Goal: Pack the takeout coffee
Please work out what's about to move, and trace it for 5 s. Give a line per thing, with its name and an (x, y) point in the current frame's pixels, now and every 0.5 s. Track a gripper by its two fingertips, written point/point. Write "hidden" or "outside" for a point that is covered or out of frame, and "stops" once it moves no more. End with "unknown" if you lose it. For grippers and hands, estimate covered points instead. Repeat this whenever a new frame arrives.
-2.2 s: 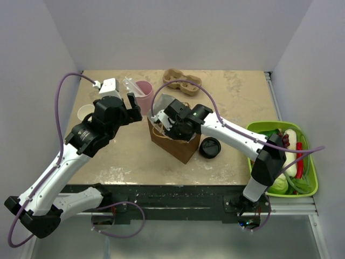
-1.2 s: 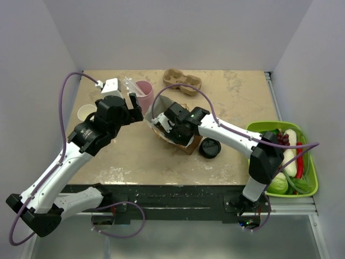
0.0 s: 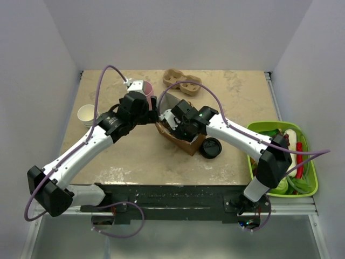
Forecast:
robot's left gripper: (137, 115)/(158, 114) (140, 113)/(158, 112) (137, 114)/(154, 114) (137, 115)/(154, 114) (137, 115)/(153, 114) (137, 114)/(154, 113) (137, 114)/(154, 113) (137, 114)/(154, 113) (137, 112)/(154, 112) (138, 111)/(155, 110) (139, 108)/(157, 107)
robot's right gripper: (184, 143)/(184, 143) (185, 143)/(185, 142) (187, 138)/(187, 137) (188, 136)/(188, 136) (189, 135)/(189, 135) (188, 135)/(188, 135) (187, 136)/(187, 136) (188, 135)/(188, 135) (187, 136)/(188, 134) (185, 133)/(190, 128) (182, 134)/(188, 125)

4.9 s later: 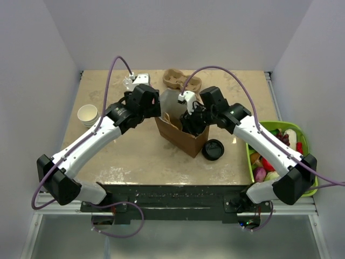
green coffee cup with black lid: hidden (181, 120) (181, 115) (181, 111) (182, 109) (185, 110) (187, 111) (187, 112) (189, 116) (188, 122) hidden
robot's left gripper: (138, 108)/(156, 108) (139, 106)/(157, 105) (139, 104)/(158, 103) (139, 103)/(159, 102) (137, 102)/(157, 100) (136, 101)/(156, 99) (135, 101)/(155, 99) (134, 100)/(155, 98) (136, 98)/(157, 97) (146, 97)/(165, 98) (150, 98)/(167, 99)
robot's right gripper: (182, 134)/(188, 126) (179, 131)/(185, 119) (179, 127)/(185, 114) (178, 123)/(187, 108) (180, 122)/(190, 107) (183, 122)/(194, 108) (183, 122)/(195, 108) (185, 120)/(194, 110) (190, 116)/(190, 116) (187, 124)/(187, 124) (189, 133)/(189, 133)

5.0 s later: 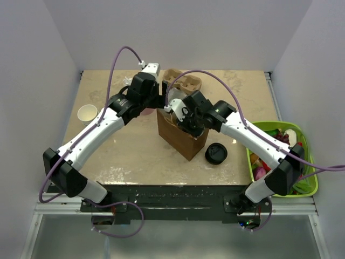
brown paper bag: (183, 125) (184, 127) (184, 127) (184, 127) (183, 126) (185, 126) (185, 128) (187, 129) stops
stack of black lids: (216, 154) (216, 154) (216, 154) (216, 154) (216, 154) (216, 154) (217, 154) (220, 156) (224, 160) stops
robot's right gripper: (189, 133)/(189, 133) (189, 138)/(189, 137) (189, 138)/(189, 138) (188, 140)/(189, 137) (188, 142)/(192, 133) (186, 145)/(194, 128) (186, 144)/(194, 127) (184, 143)/(193, 125) (183, 140)/(191, 121) (183, 140)/(192, 122) (182, 142)/(191, 124)

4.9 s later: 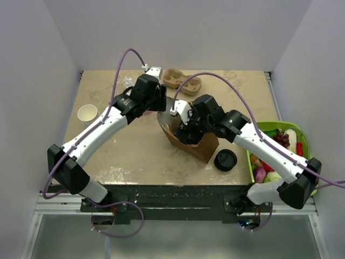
robot's left gripper: (153, 102)/(165, 103) (153, 102)/(165, 103) (156, 102)/(167, 104) (157, 104)/(168, 105) (157, 104)/(168, 105) (156, 103)/(167, 105) (153, 100)/(165, 101) (146, 94)/(164, 96) (126, 91)/(148, 91) (110, 102)/(130, 95) (132, 98)/(137, 96)
robot's right gripper: (182, 142)/(191, 123) (181, 140)/(191, 123) (181, 140)/(192, 124) (181, 132)/(187, 125) (184, 125)/(187, 123) (188, 112)/(192, 108) (191, 111)/(206, 100) (198, 111)/(217, 97) (216, 100)/(240, 94) (229, 104)/(254, 105) (230, 107)/(255, 109)

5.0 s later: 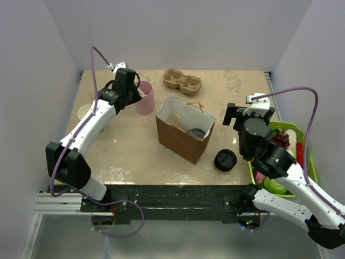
white wrapped straw: (135, 89) (135, 89) (135, 89) (135, 89) (135, 89) (135, 88) (135, 86) (144, 83) (143, 97) (140, 87) (160, 100)
robot's left gripper: (132, 98)/(137, 96) (132, 94)/(135, 93) (130, 95)/(133, 94) (128, 92)/(131, 91) (129, 91)/(129, 91) (128, 89)/(128, 89) (124, 77)/(124, 77) (122, 76)/(122, 76) (139, 100)/(139, 100) (130, 82)/(130, 82) (156, 97)/(156, 97)

